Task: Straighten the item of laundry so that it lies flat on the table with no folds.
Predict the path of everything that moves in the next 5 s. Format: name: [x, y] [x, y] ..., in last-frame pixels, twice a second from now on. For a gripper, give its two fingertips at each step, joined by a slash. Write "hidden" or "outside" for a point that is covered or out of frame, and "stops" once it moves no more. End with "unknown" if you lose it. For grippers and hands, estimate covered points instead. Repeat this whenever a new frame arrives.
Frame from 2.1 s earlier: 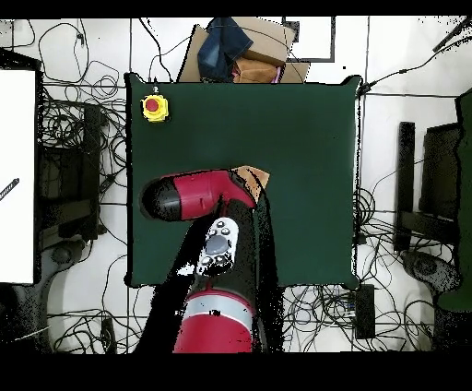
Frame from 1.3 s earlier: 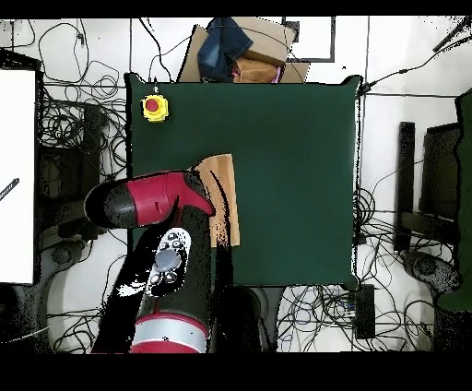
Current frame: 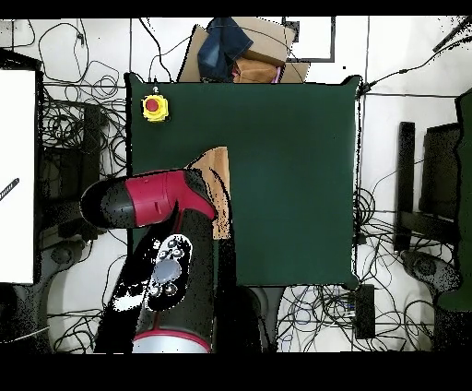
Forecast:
tan towel: [198, 195] [199, 195] [216, 197] [237, 198] [230, 198] [237, 201] [241, 224] [240, 241] [236, 249] [237, 255] [236, 281]
gripper: [179, 182]/[179, 182] [185, 183]/[185, 183] [215, 185]/[215, 185] [235, 189]/[235, 189] [237, 191]/[237, 191] [238, 203]/[238, 203] [237, 244]/[237, 244] [231, 272]/[231, 272] [232, 275]/[232, 275] [235, 280]/[235, 280] [236, 308]/[236, 308]

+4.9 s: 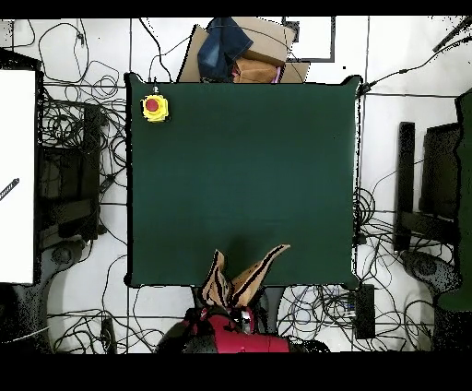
tan towel: [237, 280] [232, 285] [223, 266] [223, 260] [223, 260] [223, 259] [223, 258] [222, 255] [221, 255] [220, 250] [211, 239]
gripper: [236, 304]/[236, 304] [238, 311]/[238, 311] [229, 286]/[229, 286] [227, 273]/[227, 273] [231, 276]/[231, 276] [231, 266]/[231, 266] [221, 245]/[221, 245] [215, 232]/[215, 232] [216, 231]/[216, 231] [212, 225]/[212, 225] [189, 227]/[189, 227]

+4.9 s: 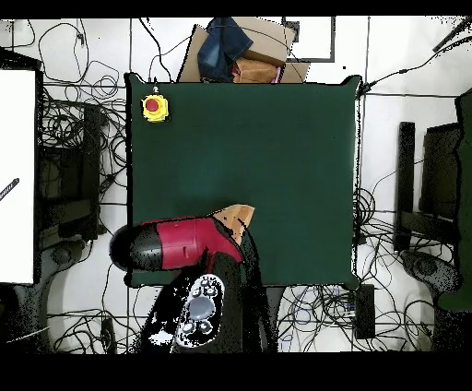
tan towel: [214, 243] [204, 232] [202, 226] [202, 225] [225, 224] [274, 225] [327, 232] [292, 224] [274, 220] stops
gripper: [202, 226]/[202, 226] [184, 224]/[184, 224] [189, 217]/[189, 217] [195, 216]/[195, 216] [205, 216]/[205, 216] [286, 233]/[286, 233] [340, 246]/[340, 246] [315, 228]/[315, 228] [264, 216]/[264, 216] [239, 228]/[239, 228] [244, 231]/[244, 231]

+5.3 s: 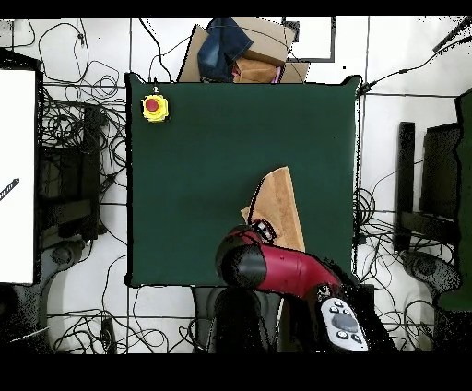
tan towel: [273, 220] [266, 221] [265, 219] [265, 218] [265, 218] [265, 218] [265, 218] [264, 219] stops
gripper: [251, 226]/[251, 226] [250, 229]/[250, 229] [255, 227]/[255, 227] [258, 224]/[258, 224] [256, 223]/[256, 223] [251, 222]/[251, 222] [251, 222]/[251, 222] [247, 226]/[247, 226] [240, 234]/[240, 234] [237, 239]/[237, 239] [237, 238]/[237, 238]

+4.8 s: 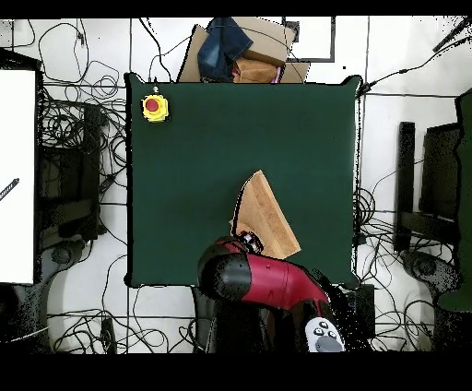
tan towel: [263, 221] [261, 221] [260, 219] [260, 218] [260, 218] [259, 214] [263, 210] stops
gripper: [237, 239]/[237, 239] [237, 236]/[237, 236] [241, 229]/[241, 229] [248, 227]/[248, 227] [247, 228]/[247, 228] [241, 231]/[254, 224] [241, 231]/[254, 224] [241, 230]/[255, 223] [241, 228]/[254, 221] [239, 233]/[252, 226] [238, 233]/[251, 226]

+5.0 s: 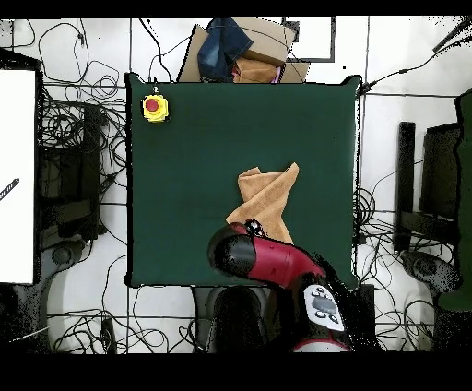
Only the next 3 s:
gripper: [238, 232]/[251, 225] [237, 229]/[249, 222] [241, 226]/[252, 219] [239, 224]/[250, 217] [234, 223]/[244, 216] [234, 227]/[244, 219] [234, 229]/[244, 222]

